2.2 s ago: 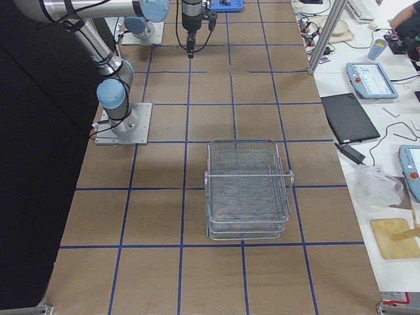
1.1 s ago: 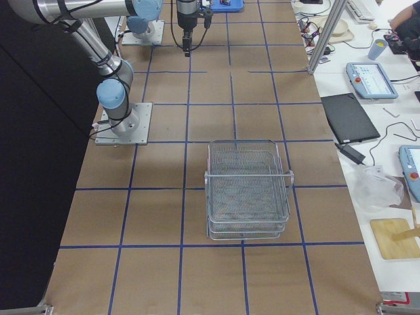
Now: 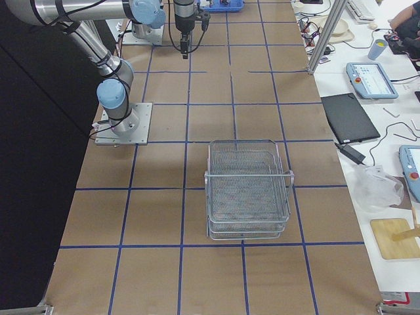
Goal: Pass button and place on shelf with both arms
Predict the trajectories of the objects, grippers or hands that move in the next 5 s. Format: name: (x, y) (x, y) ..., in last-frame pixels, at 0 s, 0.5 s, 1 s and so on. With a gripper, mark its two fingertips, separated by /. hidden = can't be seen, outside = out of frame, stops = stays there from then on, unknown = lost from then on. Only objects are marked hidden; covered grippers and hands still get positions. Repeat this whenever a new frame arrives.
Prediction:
robot's left gripper: outside outside outside/(223, 0) outside/(222, 1) outside/(220, 2) outside/(222, 1) outside outside (227, 7)/(222, 8) (227, 14)/(221, 15) (225, 20)/(220, 21)
robot's right gripper: (188, 44)/(185, 58) (189, 45)/(187, 58) (195, 43)/(193, 57) (195, 43)/(193, 57) (199, 42)/(194, 56) (211, 38)/(202, 52) (219, 30)/(205, 43) (221, 22)/(204, 33) (224, 19)/(206, 27) (229, 27)/(210, 31) (233, 26)/(214, 28)

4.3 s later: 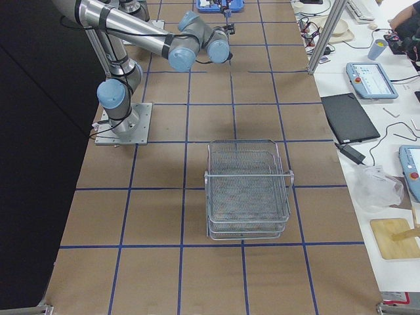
robot's left gripper: (228, 11)/(222, 12) (226, 18)/(220, 20) (224, 22)/(218, 23) (222, 24)/(216, 25) (223, 24)/(217, 25) (223, 24)/(217, 25) (223, 24)/(217, 25) (223, 24)/(217, 25) (223, 23)/(217, 25) (226, 21)/(214, 24) (236, 3)/(220, 8)
robot's right gripper: (227, 25)/(208, 30) (231, 27)/(212, 28) (233, 25)/(215, 28) (233, 26)/(215, 29) (235, 25)/(217, 28) (233, 26)/(215, 28) (232, 25)/(214, 27) (229, 25)/(217, 26) (227, 24)/(218, 26) (227, 24)/(219, 25) (230, 27)/(222, 28)

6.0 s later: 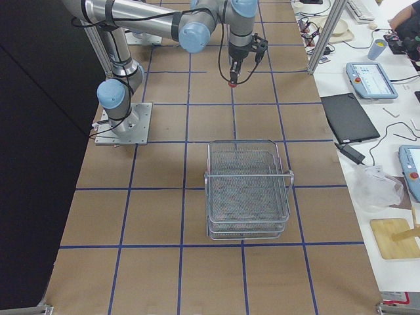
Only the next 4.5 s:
red and blue push button: (233, 82) (237, 107) (242, 132) (244, 146) (244, 149) (244, 151) stops
robot's right gripper: (237, 72)/(235, 79) (233, 107)/(234, 115) (240, 129)/(241, 137) (246, 138)/(247, 147) (245, 144)/(246, 154) (238, 132)/(238, 152) (218, 90)/(213, 108) (217, 54)/(211, 69) (212, 44)/(206, 57) (207, 46)/(202, 59)

